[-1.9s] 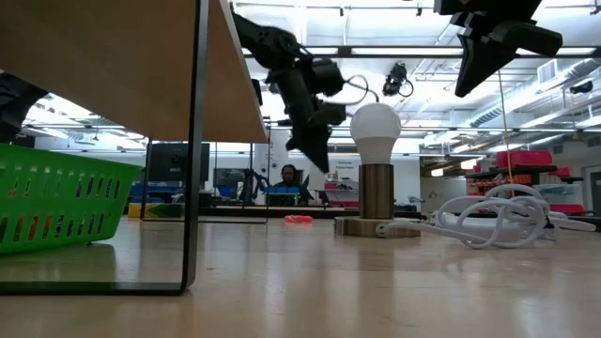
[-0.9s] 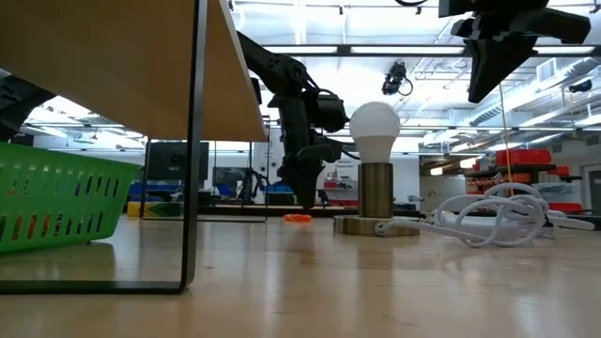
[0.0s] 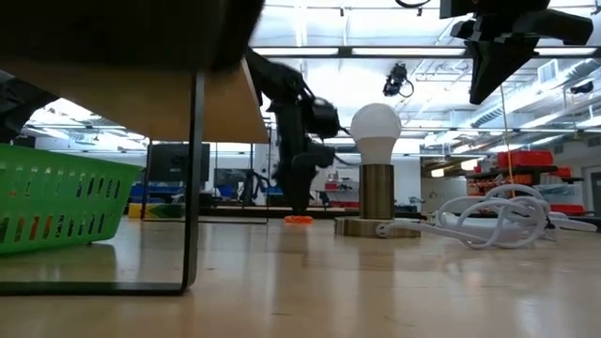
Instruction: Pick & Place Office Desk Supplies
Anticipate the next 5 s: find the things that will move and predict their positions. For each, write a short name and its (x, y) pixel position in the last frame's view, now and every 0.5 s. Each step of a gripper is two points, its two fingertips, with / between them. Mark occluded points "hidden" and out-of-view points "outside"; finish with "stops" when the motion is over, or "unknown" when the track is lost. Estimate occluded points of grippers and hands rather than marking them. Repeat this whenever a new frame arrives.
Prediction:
small orange object: (298, 219) (298, 219) (298, 223) (298, 203) (301, 149) (308, 46) hidden hidden hidden hidden hidden
robot's left gripper: (293, 215)/(299, 214) (290, 224)/(294, 224) (284, 223)/(286, 224) (278, 216)/(278, 217) (310, 167)/(310, 167) (327, 62)/(327, 62) outside outside outside outside outside
robot's right gripper: (474, 103)/(474, 103) (476, 104)/(476, 104) (474, 103)/(474, 103) (473, 103)/(472, 103) (473, 103)/(473, 103) (462, 100)/(462, 100) (434, 84)/(434, 84) (403, 59)/(403, 59) (381, 47)/(381, 48) (372, 41)/(372, 42) (377, 45)/(377, 45)

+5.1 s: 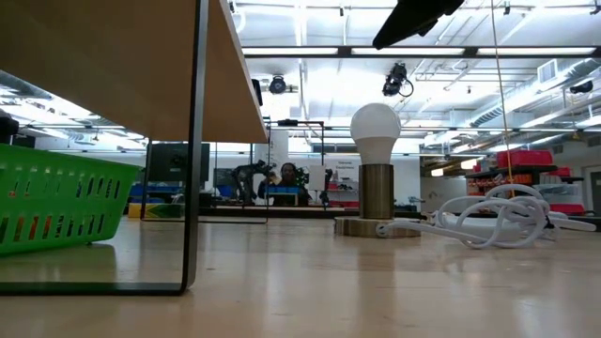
green plastic basket: (64, 198) (64, 198) (64, 198) (64, 198) (64, 198) (64, 198) (64, 198) (64, 198) (64, 198) (60, 197) (34, 196)
wooden shelf with black metal legs: (136, 108) (136, 108) (136, 108) (136, 108) (140, 108) (145, 108) (146, 108) (146, 108) (149, 108) stops
robot's left gripper: outside (26, 55)/(25, 54) (17, 98)/(16, 97) outside outside outside outside outside outside outside outside
robot's right gripper: (377, 45)/(377, 45) (381, 52)/(380, 52) (387, 59)/(387, 60) (393, 69)/(393, 69) (398, 73)/(398, 73) stops

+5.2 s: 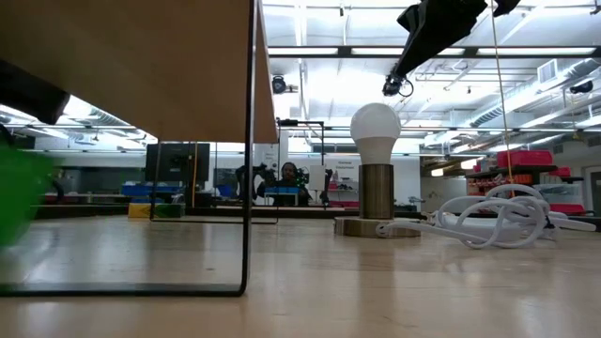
robot's left gripper: outside outside outside outside outside outside outside outside (43, 27)/(42, 26) (117, 62)/(117, 61) (163, 82)/(164, 81)

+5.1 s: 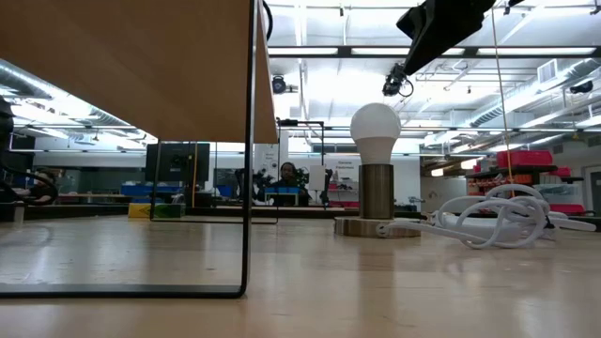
green plastic basket: hidden (232, 25) (239, 42) (239, 42) (239, 42) (238, 44) (237, 52) (237, 55) (236, 58) (235, 60) hidden
robot's left gripper: (162, 80)/(163, 78) (164, 68)/(167, 59) (150, 70)/(153, 54) (163, 32)/(160, 14) outside outside stops
robot's right gripper: (409, 71)/(408, 72) (409, 71)/(408, 71) (407, 69)/(406, 69) outside (268, 7)/(268, 7) (252, 49)/(252, 49) (260, 69)/(260, 69) (267, 76)/(267, 76) outside (224, 16)/(224, 16) (226, 19)/(226, 19)

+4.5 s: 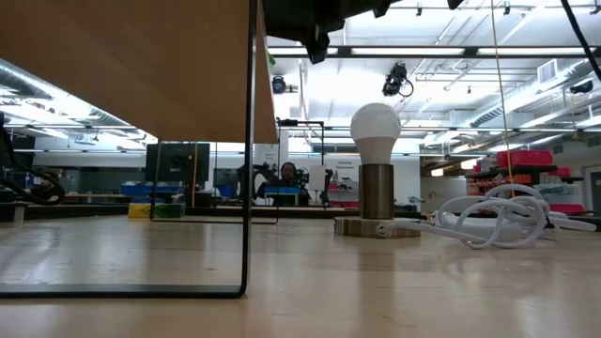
robot's right gripper: (224, 16)/(224, 16) (226, 19)/(226, 19) (233, 27)/(233, 27) (199, 31)/(199, 31) (204, 51)/(204, 51) (217, 61)/(217, 61) (234, 57)/(234, 57) (321, 75)/(322, 75) (533, 142)/(526, 142) outside outside

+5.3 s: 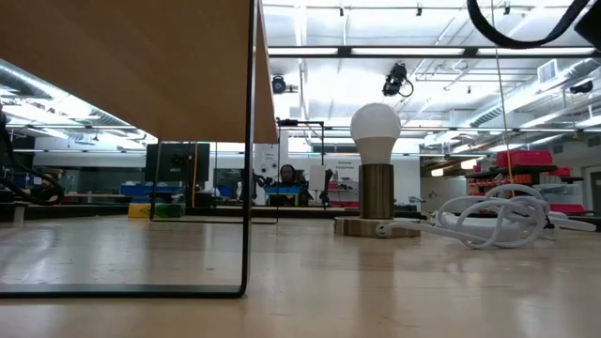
red plastic basket: hidden (574, 211) (544, 212) (536, 212) stops
robot's right gripper: outside outside (495, 153)/(495, 153) outside outside outside outside outside outside outside outside

